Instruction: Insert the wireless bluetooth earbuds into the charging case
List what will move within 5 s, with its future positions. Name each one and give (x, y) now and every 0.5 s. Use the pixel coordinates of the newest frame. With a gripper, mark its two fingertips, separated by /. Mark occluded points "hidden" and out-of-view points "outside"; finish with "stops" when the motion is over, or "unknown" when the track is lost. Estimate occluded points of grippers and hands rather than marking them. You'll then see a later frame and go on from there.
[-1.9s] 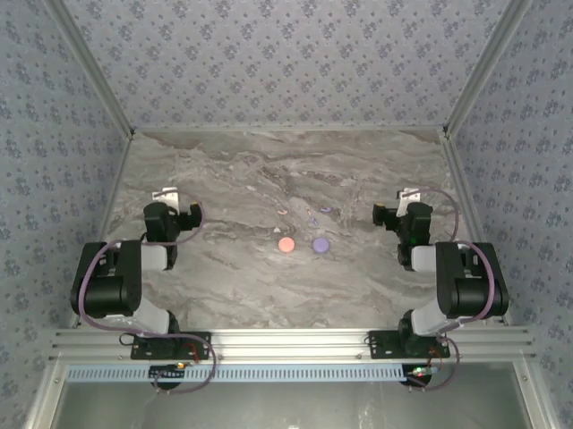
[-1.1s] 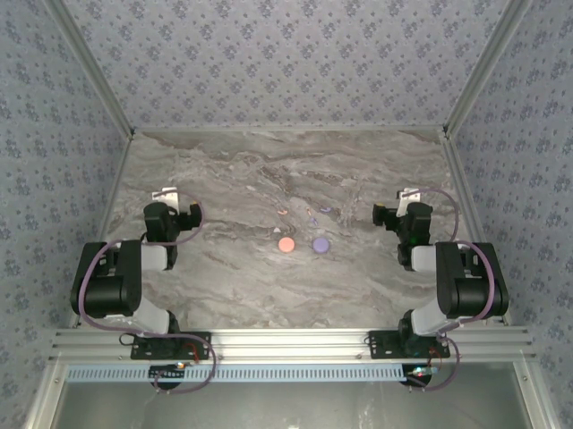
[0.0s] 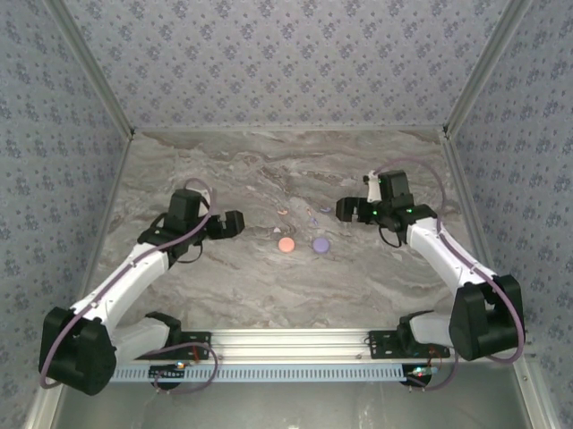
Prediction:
pink charging case: (286, 244) (286, 244) (286, 244) (286, 244) (286, 244) (286, 244) (286, 244) (286, 244) (285, 243) (285, 242) (279, 222)
robot's left gripper: (212, 223)/(239, 219) (235, 239)/(256, 233) (255, 242)/(271, 238) (261, 243)/(275, 239) (267, 247)/(279, 243) (273, 247)/(284, 244) (278, 245)/(286, 241) (280, 244)/(286, 240) (281, 242)/(287, 238) (284, 240)/(288, 237) (278, 223)/(282, 221)
robot's right gripper: (340, 208)/(367, 210) (311, 232)/(321, 233) (295, 243)/(302, 243) (293, 242)/(298, 243) (292, 242)/(297, 243) (291, 242)/(296, 243) (290, 241)/(295, 243) (290, 240)/(295, 241) (291, 238)/(295, 240) (291, 239)/(296, 241) (301, 216)/(313, 220)

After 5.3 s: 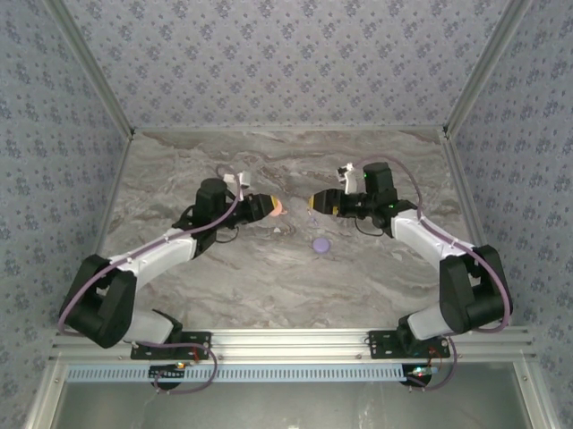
pink charging case: (274, 207) (282, 191) (286, 194) (287, 193) (289, 194) (289, 196) (291, 197) stops
robot's left gripper: (272, 204)/(276, 202) (281, 187)/(284, 187) (286, 189)/(289, 190) (288, 188)/(290, 189) (285, 192)/(289, 194) (286, 197)/(289, 198) (287, 198)/(288, 199) (284, 197)/(286, 198) (288, 201)/(289, 202) stops
robot's right gripper: (309, 202)/(319, 205) (298, 196)/(303, 193) (289, 197)/(292, 194) (288, 198)/(289, 196) (291, 199)/(292, 198) (291, 201)/(292, 199) (292, 203)/(295, 199) (297, 201)/(300, 195) stops

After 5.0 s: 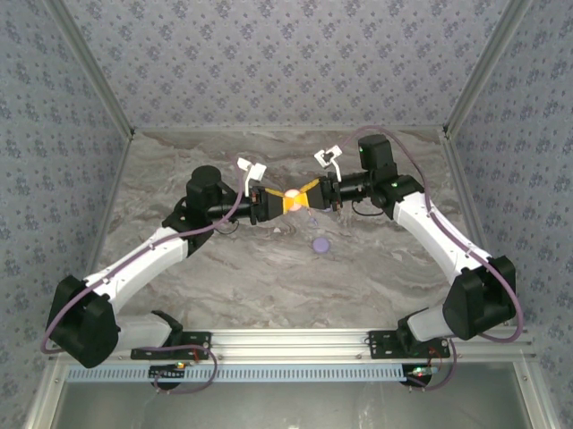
robot's left gripper: (290, 200)/(292, 202) (291, 202)/(294, 205) (291, 203)/(294, 206) (292, 204)/(294, 206) (292, 203)/(294, 206) (291, 208)/(292, 212) (291, 212)/(293, 216) (291, 213)/(293, 217) (292, 211)/(293, 215) (293, 210)/(294, 214) (296, 206)/(297, 210)
robot's right gripper: (296, 199)/(297, 197) (296, 201)/(297, 199) (296, 201)/(297, 199) (296, 202)/(297, 199) (294, 201)/(297, 196) (294, 204)/(298, 198) (296, 200)/(301, 193) (296, 200)/(305, 192) (300, 198)/(310, 189) (300, 209)/(306, 198) (301, 209)/(302, 204)

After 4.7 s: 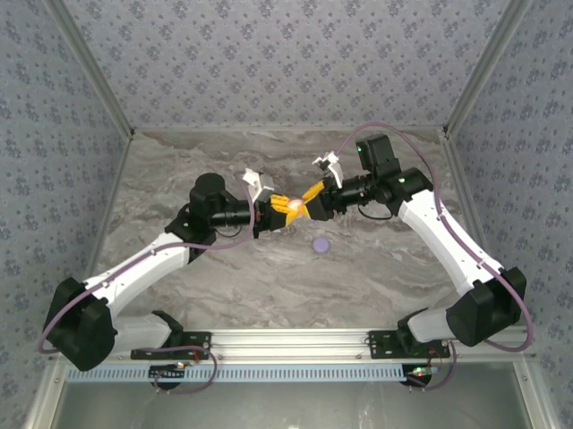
pink charging case: (295, 209) (297, 206) (298, 205) (299, 206) (299, 206) (299, 206) (300, 206) (298, 207) (300, 203) (302, 198) (305, 198)
robot's left gripper: (295, 208)/(296, 212) (296, 205)/(297, 209) (299, 203)/(300, 211) (300, 204)/(301, 212) (300, 207)/(301, 211) (300, 209)/(300, 214) (300, 207)/(300, 212) (300, 208)/(301, 213) (301, 200)/(303, 208) (304, 197)/(306, 206) (306, 199)/(307, 201)
robot's right gripper: (300, 210)/(304, 200) (301, 207)/(302, 203) (302, 207)/(303, 204) (303, 207)/(304, 204) (302, 209)/(306, 201) (303, 206)/(310, 197) (304, 204)/(312, 195) (301, 210)/(305, 204) (304, 201)/(307, 197) (308, 196)/(310, 194) (308, 197)/(311, 192)

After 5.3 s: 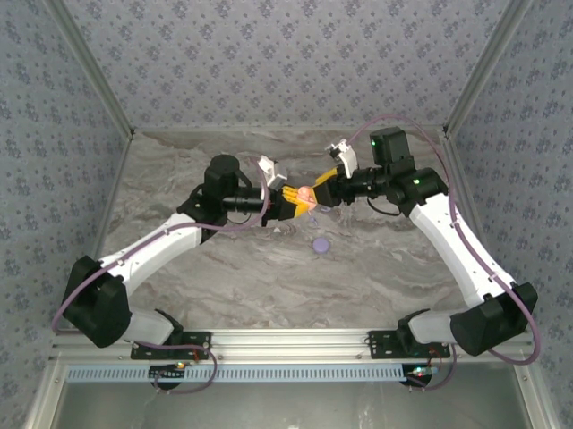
pink charging case: (306, 198) (304, 193) (292, 180) (280, 177) (276, 179) (275, 180) (275, 181) (274, 181) (274, 182) (271, 187) (268, 191)
robot's left gripper: (306, 202)/(306, 205) (304, 197)/(304, 200) (293, 182)/(294, 184) (278, 180)/(280, 183) (275, 183)/(277, 185) (275, 183)/(277, 185) (275, 185)/(277, 187) (275, 186)/(276, 188) (274, 186)/(275, 188) (272, 185)/(274, 187) (269, 191)/(271, 193)
robot's right gripper: (310, 192)/(317, 184) (318, 184)/(332, 173) (328, 182)/(343, 182) (310, 202)/(319, 202) (305, 209)/(313, 207) (303, 208)/(312, 206) (303, 208)/(313, 207) (302, 208)/(311, 207) (304, 209)/(312, 207) (306, 208)/(312, 207) (312, 203)/(317, 203)

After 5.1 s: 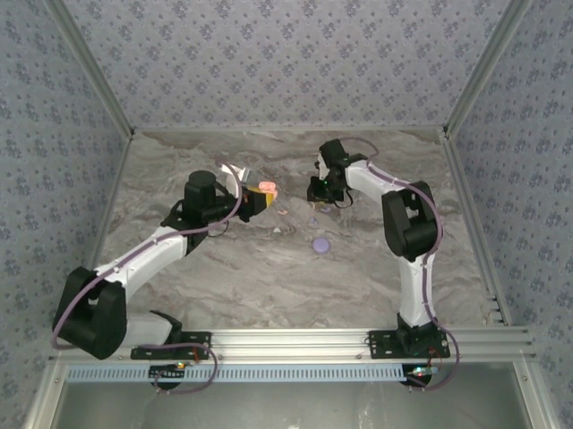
pink charging case: (268, 192) (272, 200) (278, 201) (280, 199) stops
pink earbud: (313, 205) (309, 197) (302, 188) (294, 185) (289, 187) (286, 190) (285, 190) stops
robot's left gripper: (268, 195)/(270, 196) (271, 203)/(273, 204) (279, 205)/(281, 206) (281, 202)/(283, 203) (280, 200)/(282, 201) (282, 200)/(284, 201) stops
robot's right gripper: (310, 200)/(316, 201) (307, 192)/(312, 193) (299, 177)/(304, 178) (289, 176)/(294, 178) (284, 179)/(289, 180) (282, 181)/(287, 181) stops

